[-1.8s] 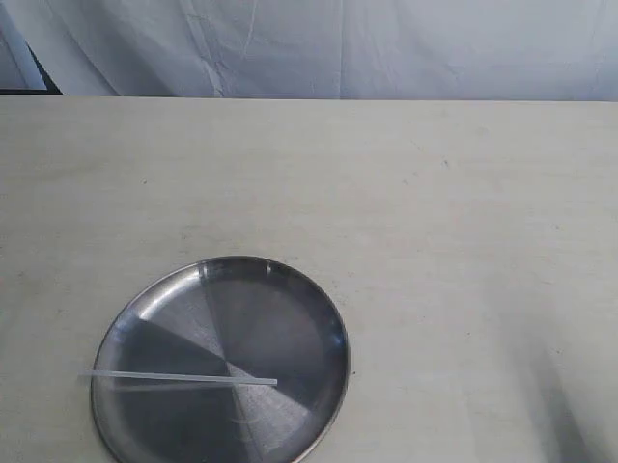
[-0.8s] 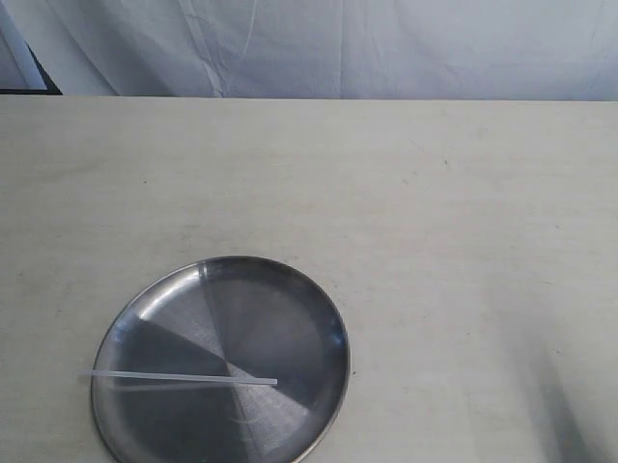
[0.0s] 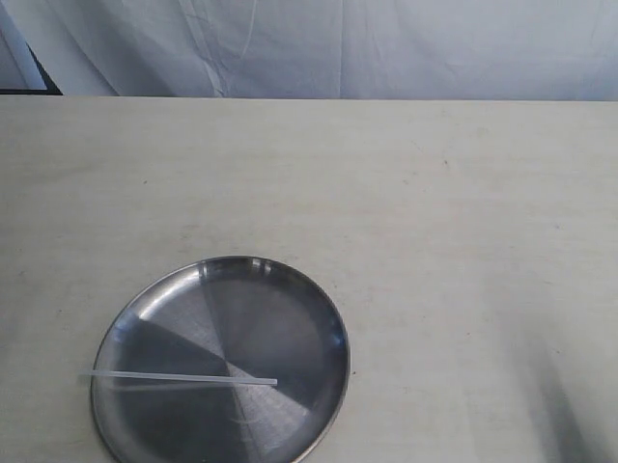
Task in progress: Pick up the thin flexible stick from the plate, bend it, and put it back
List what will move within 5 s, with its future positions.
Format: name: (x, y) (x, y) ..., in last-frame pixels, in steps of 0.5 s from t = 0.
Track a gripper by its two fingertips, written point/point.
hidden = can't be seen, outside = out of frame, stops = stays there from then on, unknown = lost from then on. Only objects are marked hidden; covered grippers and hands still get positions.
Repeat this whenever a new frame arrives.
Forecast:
robot's left gripper: outside (24, 307)/(35, 366) (40, 321)/(44, 385) (59, 331)/(54, 394) (83, 341)/(74, 403) (85, 343)/(77, 402) (86, 343)/(79, 402) (87, 354)/(79, 412) (96, 366)/(90, 403) (88, 381)/(87, 393) (87, 380)/(86, 384)

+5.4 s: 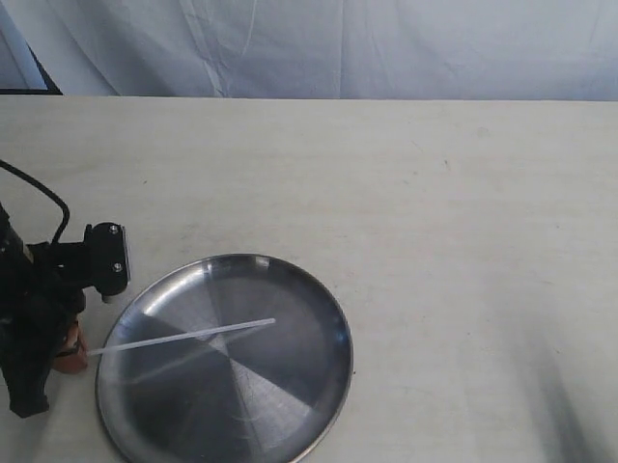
thin translucent glow stick: (180, 337) (206, 251) (232, 213) (260, 216) (267, 224) (284, 231) (283, 233) (280, 229) (276, 226) (277, 224) (279, 221)
robot's left gripper: (83, 366)/(82, 370) (128, 315)/(130, 318) (170, 304)/(172, 306) (190, 314)/(191, 316) (197, 322)/(198, 325) (204, 332)/(205, 335) (207, 332)/(208, 335) (207, 333)/(209, 336) (207, 334)/(208, 337) (211, 333)/(212, 336) (212, 314)/(227, 345)
robot's right gripper: outside outside outside outside outside outside (382, 154)/(404, 193) (325, 110)/(349, 149) (316, 134)/(330, 150) (318, 148)/(320, 151) (309, 148)/(312, 151)

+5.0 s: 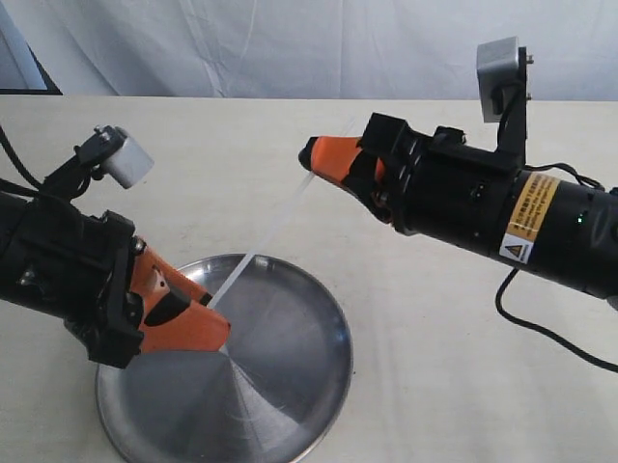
thin translucent glow stick: (279, 221) (275, 216) (278, 228) (287, 241) (294, 248) (297, 257) (285, 276) (273, 295) (274, 308) (281, 317) (283, 318)
robot's left gripper: (212, 314)/(227, 345) (219, 329)/(220, 332) (224, 339)/(225, 343) (234, 332)/(235, 336) (240, 319)/(241, 323) (247, 286)/(248, 289) (251, 227)/(253, 229) (252, 218)/(253, 220) (255, 231)/(257, 232) (269, 249)/(270, 249) (274, 253)/(275, 253)
robot's right gripper: (309, 148)/(312, 151) (303, 147)/(305, 150) (300, 165)/(303, 167) (308, 181)/(311, 182) (314, 196)/(317, 198) (316, 218)/(320, 219) (293, 237)/(296, 238) (285, 248)/(288, 248) (276, 296)/(279, 293) (289, 311)/(292, 308) (289, 305)/(292, 302)

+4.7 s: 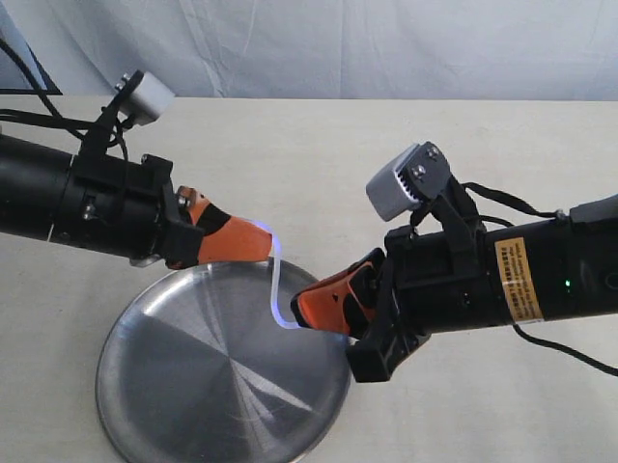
thin translucent glow stick: (284, 320) (282, 316) (281, 313) (279, 309) (282, 309) (285, 307) (287, 308) (272, 341) (238, 355) (251, 355) (251, 355)
robot's left gripper: (274, 251)/(275, 252) (274, 251)/(275, 252) (279, 257)/(279, 258) (282, 272)/(282, 273) (285, 267)/(285, 267) (286, 274)/(286, 274) (285, 274)/(285, 274) (186, 174)/(187, 174) (144, 188)/(145, 188) (106, 156)/(106, 156) outside
robot's right gripper: (291, 311)/(294, 308) (284, 291)/(287, 288) (282, 303)/(284, 298) (270, 316)/(271, 310) (269, 317)/(270, 310) (267, 310)/(267, 304) (269, 305)/(269, 299) (254, 330)/(257, 326) (229, 340)/(248, 318) (230, 269)/(246, 255) (396, 192)/(396, 191)

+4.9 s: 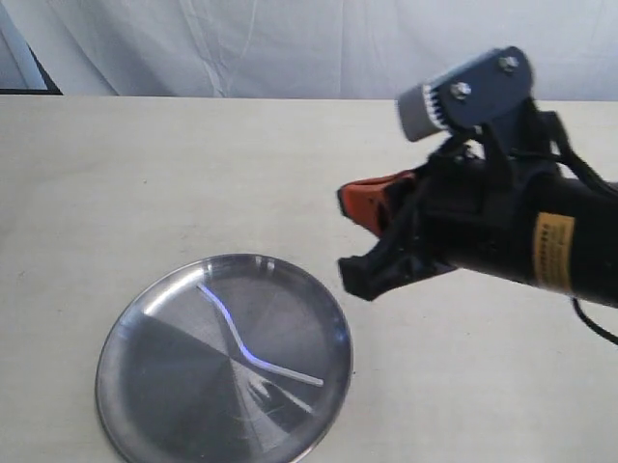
robot's right gripper: (344, 198)/(344, 198) (470, 166)/(470, 166) outside outside outside outside outside stops

